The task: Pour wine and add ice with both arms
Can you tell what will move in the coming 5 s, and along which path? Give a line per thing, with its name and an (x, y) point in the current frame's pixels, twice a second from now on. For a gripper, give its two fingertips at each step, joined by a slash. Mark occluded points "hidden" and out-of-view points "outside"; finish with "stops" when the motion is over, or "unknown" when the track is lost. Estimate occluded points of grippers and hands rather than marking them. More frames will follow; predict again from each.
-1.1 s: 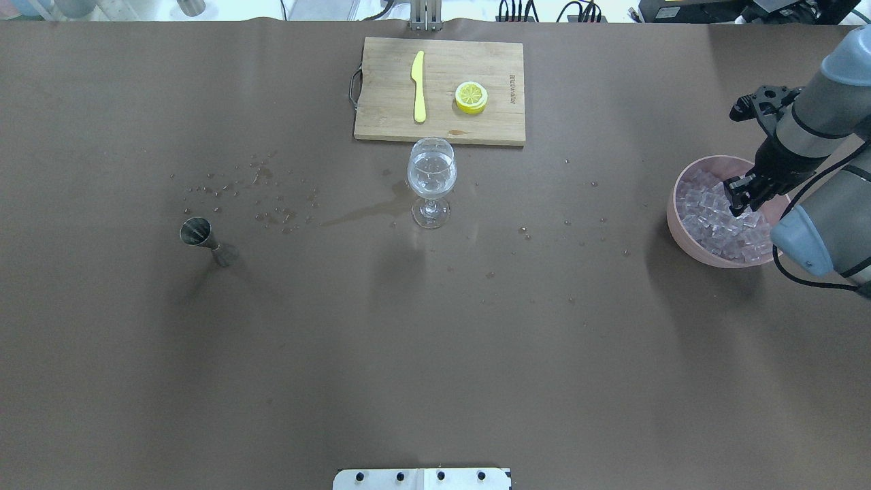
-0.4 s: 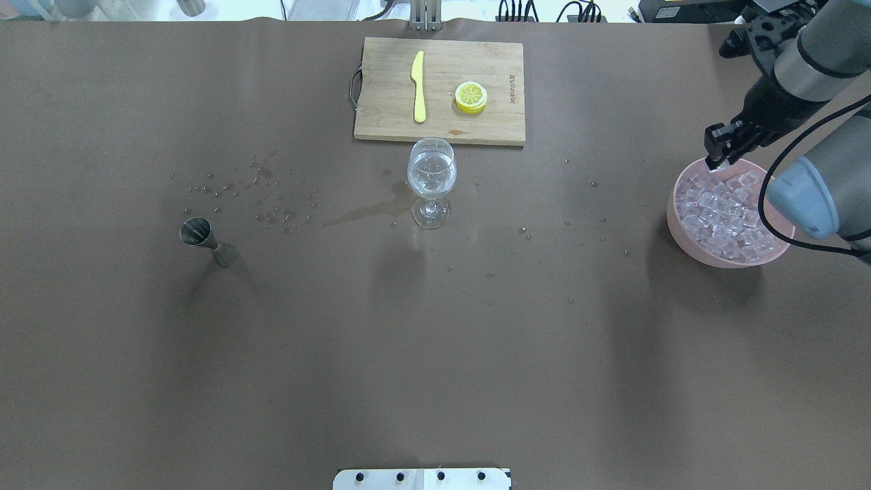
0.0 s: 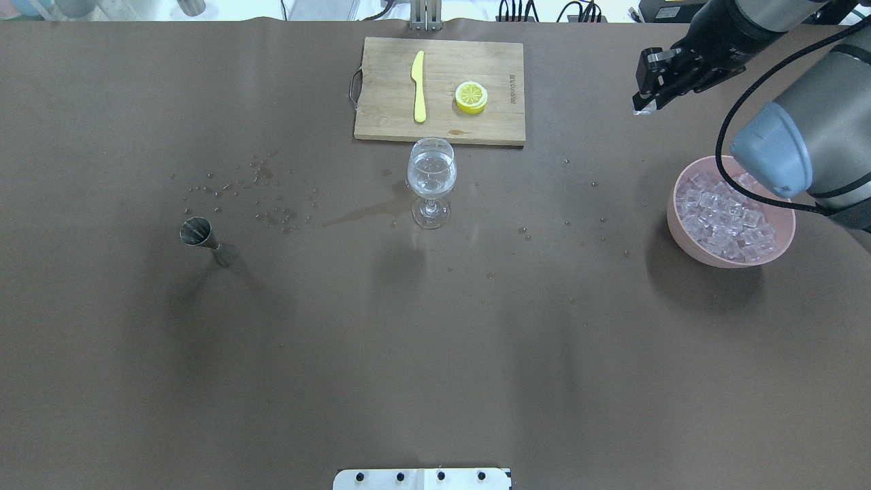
clear ice cube: (645, 109) (533, 117) (438, 123) (430, 140) (431, 168) stops
robot's right gripper: (631, 105)/(647, 104) (521, 108)/(537, 110) (427, 119)/(443, 122) (421, 134)/(437, 137) (417, 128)/(449, 134) (480, 78)/(535, 96) (648, 78)/(695, 90) (773, 136)/(821, 131) outside outside outside

